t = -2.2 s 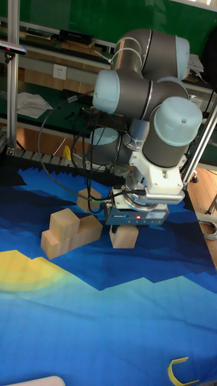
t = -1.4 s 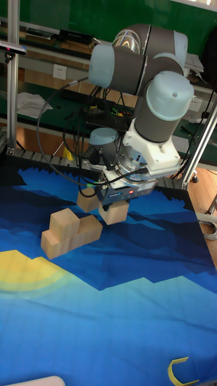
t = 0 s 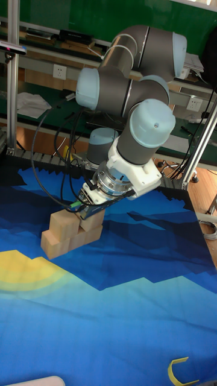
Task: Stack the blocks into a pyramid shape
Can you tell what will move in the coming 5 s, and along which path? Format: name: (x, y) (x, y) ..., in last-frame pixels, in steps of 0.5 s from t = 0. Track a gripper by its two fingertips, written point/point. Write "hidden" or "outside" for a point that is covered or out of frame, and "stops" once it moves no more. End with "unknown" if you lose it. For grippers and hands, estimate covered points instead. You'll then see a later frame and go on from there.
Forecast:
wooden cube block: (90, 216) (92, 217) (93, 217) (94, 216) (94, 215) (95, 215) (97, 217) (98, 219) (101, 220) (101, 220) (96, 218)
robot gripper: (82, 216)/(99, 208) (83, 217)/(101, 209) (85, 217)/(102, 209) (85, 216)/(103, 208) (86, 215)/(103, 207) (87, 215)/(104, 207) (88, 217)/(106, 209) (90, 219)/(108, 211) (93, 220)/(110, 212) (93, 220)/(111, 212) (88, 218)/(106, 210)

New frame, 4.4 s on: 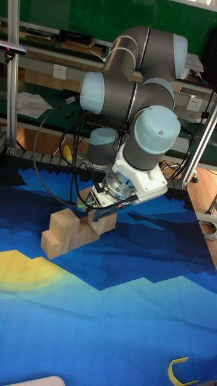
wooden cube block: (102, 220) (97, 218) (91, 216) (90, 217) (89, 218) stops
robot gripper: (95, 220)/(113, 213) (89, 218)/(107, 210) (84, 216)/(101, 208) (82, 217)/(99, 208) (81, 218)/(98, 210) (81, 218)/(98, 209) (81, 218)/(98, 209) (80, 219)/(97, 210) (80, 219)/(97, 211) stops

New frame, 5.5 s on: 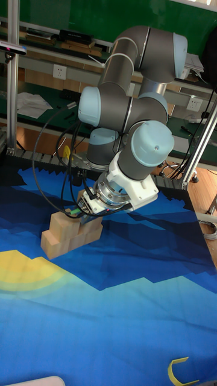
robot gripper: (81, 221)/(98, 212) (82, 223)/(99, 213) (82, 224)/(100, 215) (82, 225)/(100, 216) (82, 228)/(102, 217) (82, 230)/(104, 218) (82, 232)/(105, 219) (92, 237)/(113, 228) (102, 243)/(120, 236) (111, 246)/(125, 243) (119, 245)/(125, 244)

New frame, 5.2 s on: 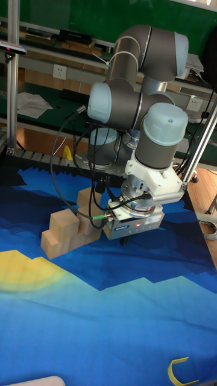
robot gripper: (122, 245)/(125, 244) (110, 236)/(113, 235) (100, 229)/(103, 228) (98, 227)/(100, 226) (96, 226)/(99, 225) (96, 226)/(98, 225) (95, 226)/(98, 225) (94, 227)/(97, 226) (95, 227)/(98, 226) (96, 227)/(99, 226) (98, 227)/(101, 226)

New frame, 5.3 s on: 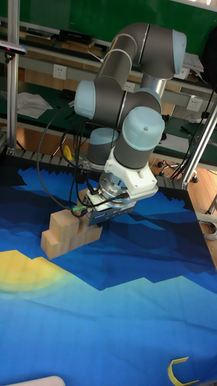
robot gripper: (99, 227)/(102, 226) (99, 218)/(101, 217) (99, 209)/(101, 208) (96, 208)/(99, 207) (94, 208)/(96, 207) (93, 208)/(95, 207) stops

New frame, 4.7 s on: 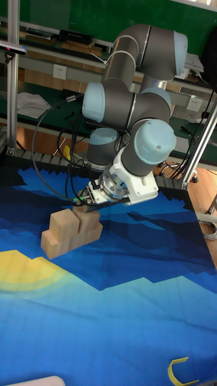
robot gripper: (91, 207)/(94, 206) (92, 207)/(94, 206) (92, 207)/(94, 206) (92, 208)/(95, 206) (93, 208)/(95, 207) (92, 209)/(95, 207) (91, 209)/(94, 208) (92, 209)/(95, 208) (96, 210)/(99, 209) (100, 210)/(103, 209) (103, 211)/(106, 210)

